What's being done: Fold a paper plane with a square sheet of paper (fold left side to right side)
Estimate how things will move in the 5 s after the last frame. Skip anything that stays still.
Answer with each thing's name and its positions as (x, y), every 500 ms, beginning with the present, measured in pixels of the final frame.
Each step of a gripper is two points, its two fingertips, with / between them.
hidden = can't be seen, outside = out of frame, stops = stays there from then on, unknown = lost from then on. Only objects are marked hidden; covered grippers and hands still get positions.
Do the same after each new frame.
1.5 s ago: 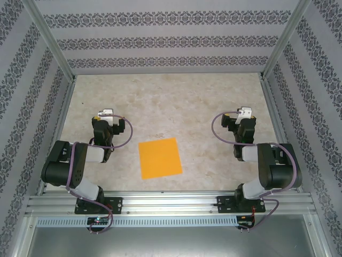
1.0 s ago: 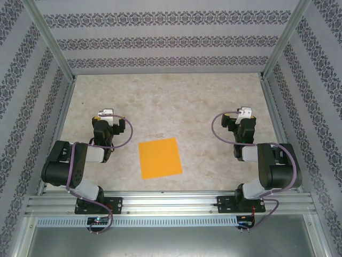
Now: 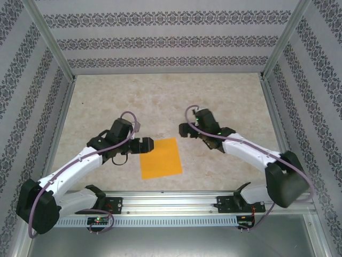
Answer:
orange square paper sheet: (160, 158) (161, 158) (161, 158) (161, 158) (162, 156) (167, 148) (186, 119) (184, 103) (181, 102) (178, 108) (175, 128)
robot's left gripper: (137, 147)/(152, 145) (148, 171)/(160, 168) (149, 173)/(162, 169) (150, 173)/(162, 169) (150, 171)/(162, 168) (144, 149)/(158, 146) (142, 125)/(154, 123) (154, 102)/(161, 107) (159, 102)/(161, 107) (162, 109)/(162, 109) (161, 133)/(161, 133)
robot's right gripper: (182, 127)/(199, 126) (166, 139)/(181, 136) (160, 145)/(176, 141) (160, 148)/(173, 144) (164, 152)/(169, 151) (169, 143)/(172, 143) (183, 115)/(184, 116) (188, 99)/(188, 98) (188, 103)/(188, 102) (192, 98)/(196, 97) (197, 116)/(212, 120)

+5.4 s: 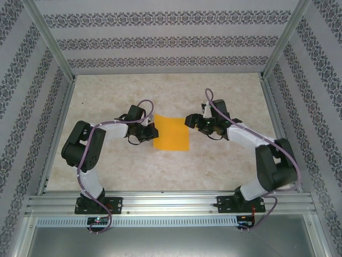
orange square paper sheet: (172, 133) (174, 133) (175, 132) (176, 131) (177, 131) (178, 131) stops
robot's left gripper: (158, 137)/(158, 137) (158, 134)/(160, 133) (167, 132)/(173, 130) (170, 133)/(176, 131) (170, 133)/(177, 132) (164, 131)/(172, 129) (167, 132)/(176, 130) stops
robot's right gripper: (185, 123)/(193, 127) (177, 125)/(184, 129) (177, 125)/(184, 130) (178, 120)/(184, 125) (174, 120)/(178, 124) (181, 125)/(181, 125) (185, 126)/(185, 127) (185, 127)/(188, 129) (191, 124)/(197, 127) stops

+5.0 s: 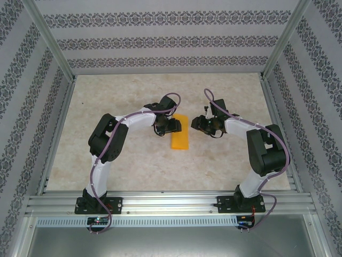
robot's left gripper: (168, 133)/(178, 131) (169, 133)/(178, 131) (168, 133)/(178, 132) (168, 133)/(178, 131) (168, 133)/(178, 132) (168, 133)/(178, 132) (168, 133)/(178, 132) (168, 133)/(178, 132) (168, 133)/(178, 132) (168, 133)/(178, 131) (177, 127)/(181, 125)
robot's right gripper: (192, 126)/(197, 129) (192, 126)/(197, 129) (189, 128)/(194, 130) (189, 129)/(193, 131) (189, 129)/(193, 131) (189, 128)/(193, 130) (190, 124)/(193, 126) (188, 127)/(191, 129) (184, 132)/(186, 133) stops

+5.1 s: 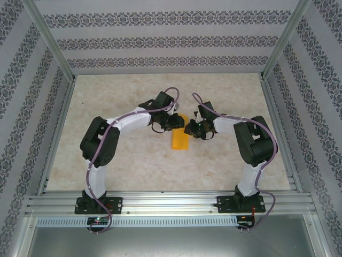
robot's left gripper: (179, 128)/(183, 127) (176, 135)/(178, 134) (173, 136)/(175, 135) (173, 136)/(175, 135) (173, 136)/(175, 135) (174, 137)/(176, 137) (174, 140)/(176, 140) (175, 147)/(177, 148) (173, 152)/(175, 152) (178, 143)/(180, 143) (177, 145)/(179, 145)
robot's right gripper: (185, 133)/(187, 134) (185, 133)/(187, 134) (184, 133)/(186, 134) (180, 121)/(182, 122) (177, 125)/(179, 126) (178, 125)/(180, 126) (178, 125)/(179, 127) (177, 126)/(179, 127) (177, 126)/(179, 127) (177, 126)/(179, 127) (179, 122)/(183, 124)

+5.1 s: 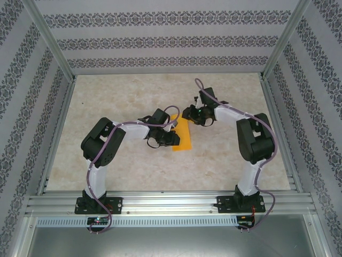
robot's left gripper: (177, 145)/(179, 145) (177, 145)/(179, 144) (177, 144)/(179, 143) (180, 135)/(183, 134) (176, 136)/(179, 135) (173, 127)/(177, 126) (171, 120)/(175, 119) (171, 121)/(174, 120) (175, 119)/(178, 118) (175, 116)/(179, 115) (163, 105)/(167, 104)
robot's right gripper: (182, 117)/(187, 120) (186, 143)/(188, 144) stops

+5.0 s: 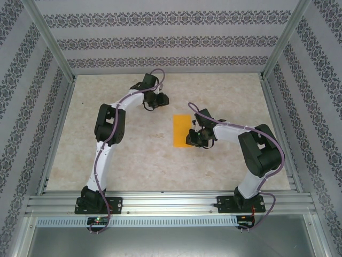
robot's left gripper: (163, 105)/(167, 104) (160, 112)/(164, 111) (174, 135)/(178, 134) (175, 140)/(179, 139) stops
robot's right gripper: (187, 143)/(189, 144) (187, 124)/(194, 125) (187, 118)/(195, 120) (183, 118)/(191, 119) (182, 120)/(191, 121) (182, 120)/(192, 121) (183, 118)/(193, 120) (179, 117)/(192, 118) (178, 119)/(191, 119) (177, 118)/(189, 119) (180, 122)/(190, 124)

